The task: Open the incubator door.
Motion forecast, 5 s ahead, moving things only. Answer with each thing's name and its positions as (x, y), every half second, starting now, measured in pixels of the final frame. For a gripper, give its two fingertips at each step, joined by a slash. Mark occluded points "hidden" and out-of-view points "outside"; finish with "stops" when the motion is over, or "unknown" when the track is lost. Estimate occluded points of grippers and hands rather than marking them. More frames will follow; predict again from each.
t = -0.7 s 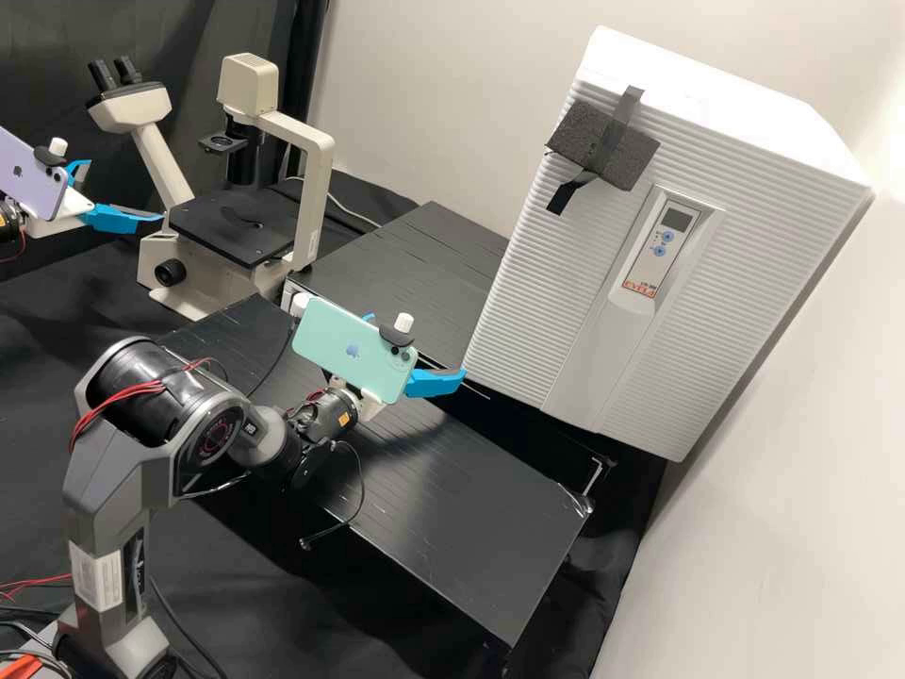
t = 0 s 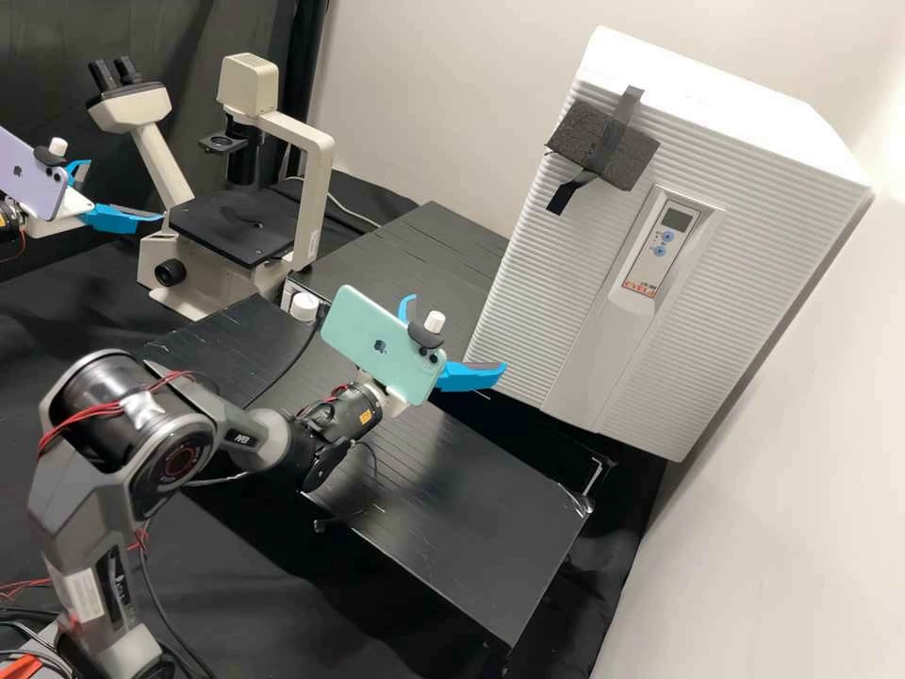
white ribbed incubator door: (649, 274) (649, 274) (649, 274) (649, 274) (649, 274) (649, 274) (649, 274) (649, 274) (651, 277) (653, 286) (660, 300)
robot's right gripper: (502, 367)/(414, 300) (555, 305)/(462, 233) (575, 295)/(483, 221) (569, 279)/(506, 230) (573, 277)/(510, 228) (575, 279)/(512, 230) (575, 279)/(512, 230) (578, 285)/(514, 236) (581, 289)/(514, 242) (572, 317)/(505, 263) (591, 383)/(506, 285)

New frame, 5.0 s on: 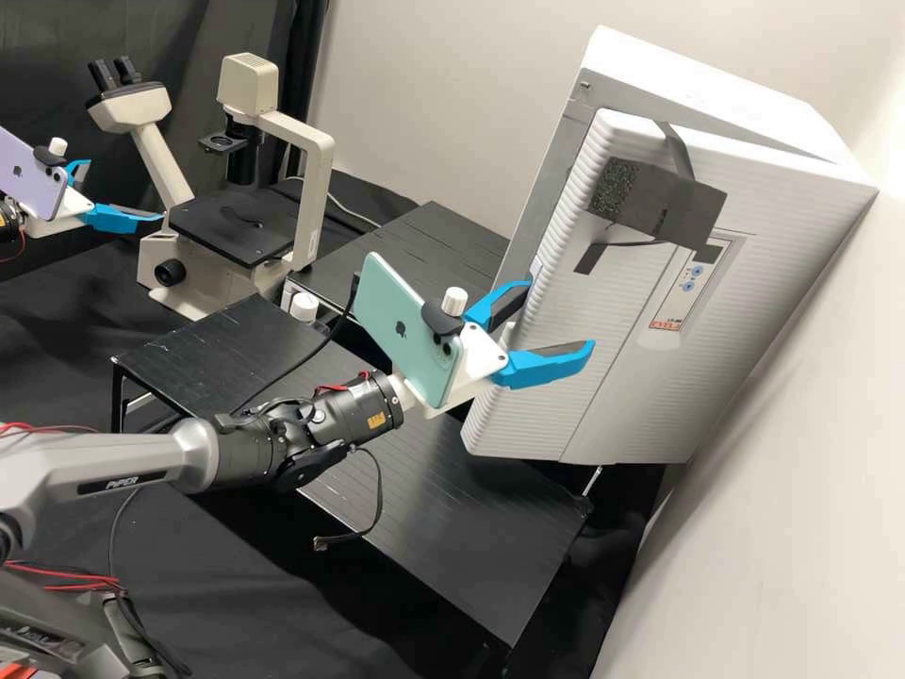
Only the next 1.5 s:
white ribbed incubator door: (660, 300) (677, 324) stops
robot's right gripper: (591, 383)/(506, 285) (586, 425)/(519, 295) (551, 376)/(473, 260) (493, 289)/(385, 211)

